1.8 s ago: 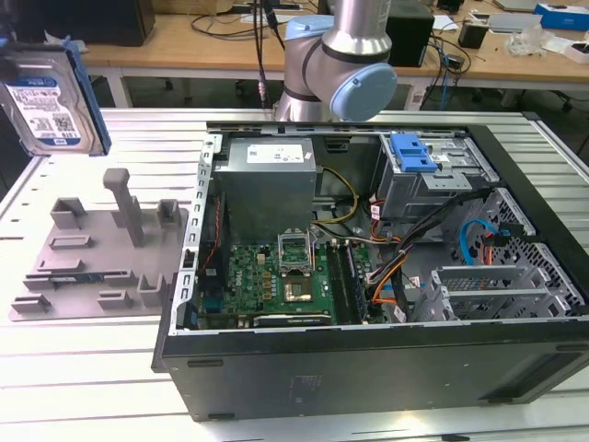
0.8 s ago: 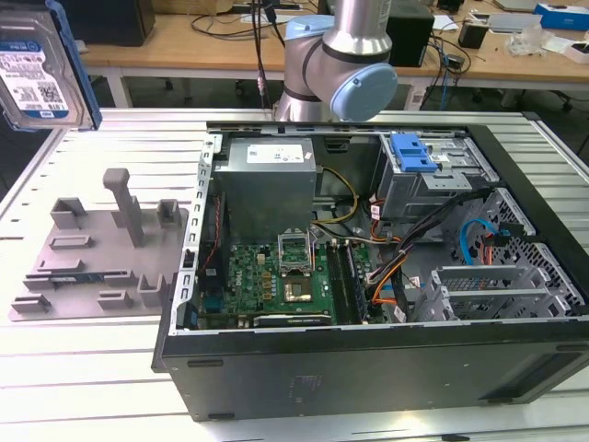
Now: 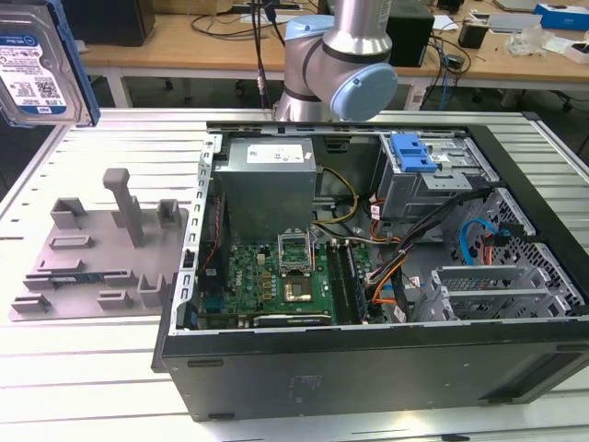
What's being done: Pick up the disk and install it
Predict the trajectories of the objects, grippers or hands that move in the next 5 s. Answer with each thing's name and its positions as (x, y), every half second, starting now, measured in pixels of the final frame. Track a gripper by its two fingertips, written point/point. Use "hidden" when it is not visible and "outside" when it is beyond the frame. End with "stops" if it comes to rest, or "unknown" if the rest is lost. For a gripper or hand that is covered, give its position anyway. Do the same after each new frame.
hard disk in blue caddy: (31, 64) (33, 64) (41, 68) (50, 74) (58, 80) (66, 86) (76, 91) (86, 96) (96, 101) (110, 107) (124, 112)
gripper: (4, 34)/outside (4, 31)/outside (14, 36)/(5, 48) (26, 42)/(17, 54) (31, 46)/(22, 58) (40, 52)/(31, 65) (51, 58)/(42, 72) (61, 61)/(52, 75) (76, 66)/(69, 80) (90, 70)/(82, 85) (105, 74)/(98, 90)

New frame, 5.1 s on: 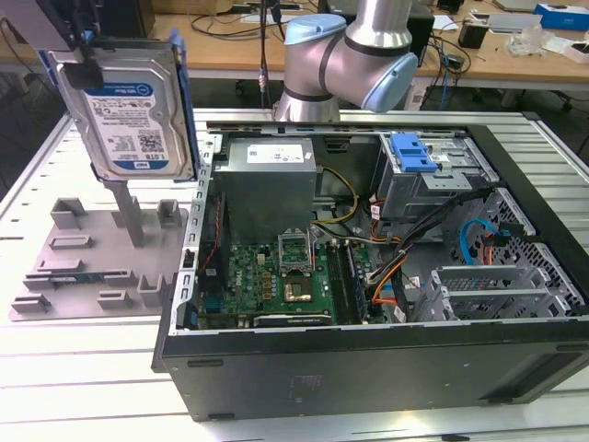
hard disk in blue caddy: (130, 114) (153, 122) (177, 128) (202, 133) (244, 136) (287, 140) (330, 143) (366, 146) (376, 146) stops
gripper: (108, 75)/(101, 91) (136, 82)/(131, 99) (156, 87)/(152, 105) (181, 92)/(179, 110) (219, 97)/(218, 115) (262, 100)/(263, 118) (308, 102)/(312, 120) (345, 103)/(351, 122) (358, 103)/(365, 122) stops

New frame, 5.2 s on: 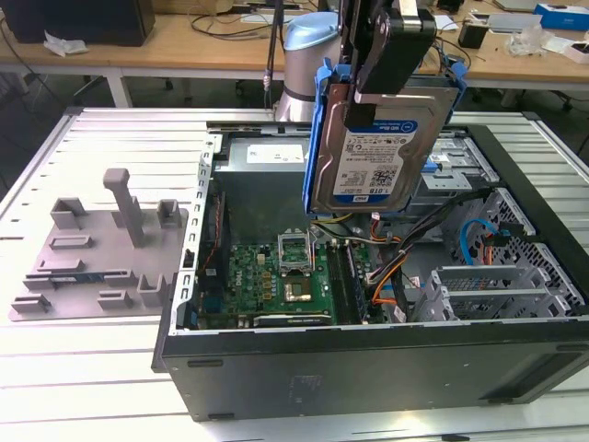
hard disk in blue caddy: (379, 146) (383, 146) (386, 146) (396, 151) (407, 156) (419, 161) (430, 167) (441, 174) (452, 181) (462, 186) (472, 192)
gripper: (358, 103)/(365, 122) (362, 103)/(369, 122) (365, 104)/(372, 123) (370, 107)/(378, 126) (378, 110)/(386, 130) (393, 115)/(402, 136) (405, 120)/(414, 141) (417, 128)/(427, 149) (426, 134)/(437, 156) (436, 140)/(448, 164) (449, 144)/(462, 168)

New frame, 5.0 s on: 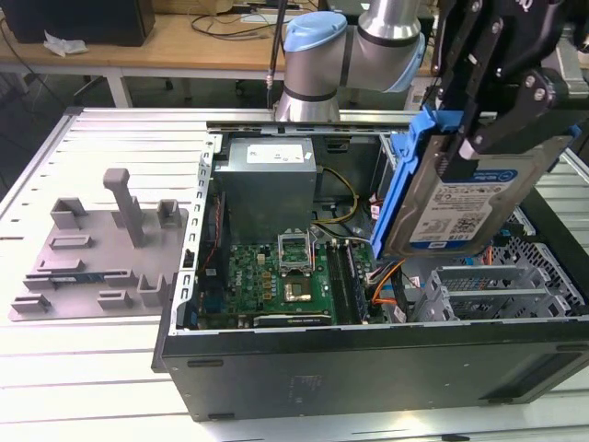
hard disk in blue caddy: (472, 192) (493, 194) (510, 196) (520, 198) (531, 200) (542, 202) (544, 192) (547, 194) (549, 196) (549, 197) (551, 202)
gripper: (449, 144)/(462, 168) (471, 145)/(485, 169) (489, 147)/(504, 171) (511, 149)/(527, 173) (518, 151)/(533, 175) (522, 152)/(537, 175) (521, 143)/(535, 166) (526, 144)/(540, 167) (527, 145)/(541, 168) (527, 147)/(541, 169) (529, 151)/(543, 173)

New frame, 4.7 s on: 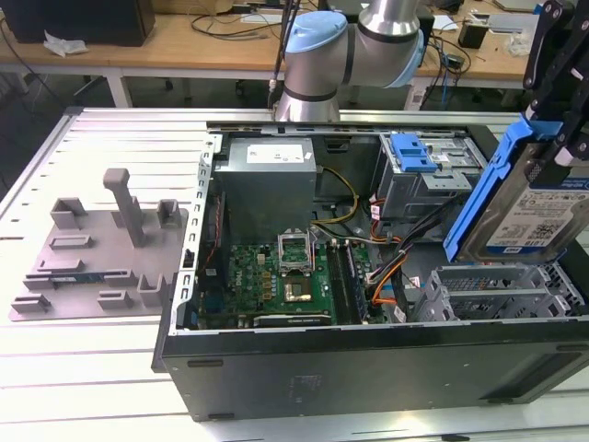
gripper: (528, 149)/(543, 171) (529, 151)/(543, 173) (529, 153)/(545, 174) (530, 154)/(545, 176) (530, 154)/(545, 176) (529, 155)/(544, 177) (527, 157)/(543, 179) (526, 159)/(542, 181) (524, 161)/(541, 183) stops

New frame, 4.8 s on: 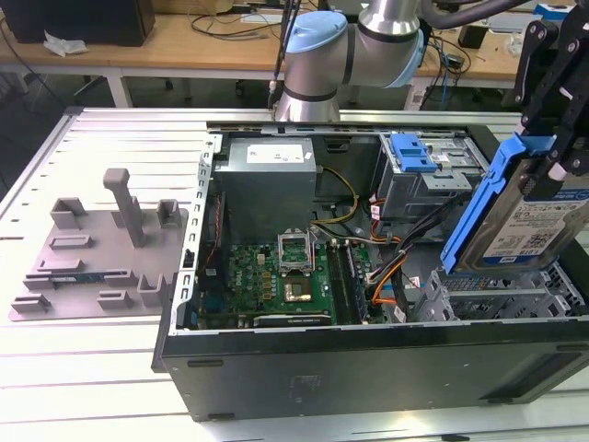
hard disk in blue caddy: (546, 211) (546, 212) (545, 213) (545, 214) (544, 216) (542, 221) (541, 224) (539, 227) (536, 231) (534, 235) (531, 240)
gripper: (521, 163)/(537, 185) (520, 164)/(536, 185) (522, 165)/(538, 187) (522, 166)/(536, 188) (521, 167)/(536, 189) (519, 175)/(534, 197) (519, 176)/(534, 198) (518, 179)/(533, 201) (515, 185)/(529, 207) (513, 189)/(527, 211) (510, 195)/(525, 218)

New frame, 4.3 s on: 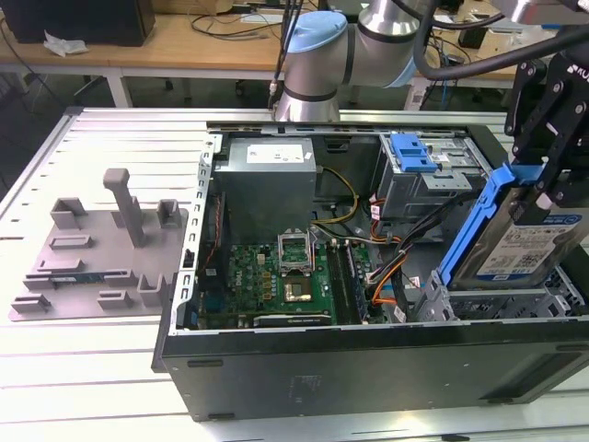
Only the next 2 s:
hard disk in blue caddy: (535, 233) (532, 238) (529, 243) (526, 247) (523, 252)
gripper: (513, 187)/(528, 209) (511, 194)/(525, 216) (510, 198)/(524, 221) (508, 204)/(521, 226) (506, 209)/(519, 231)

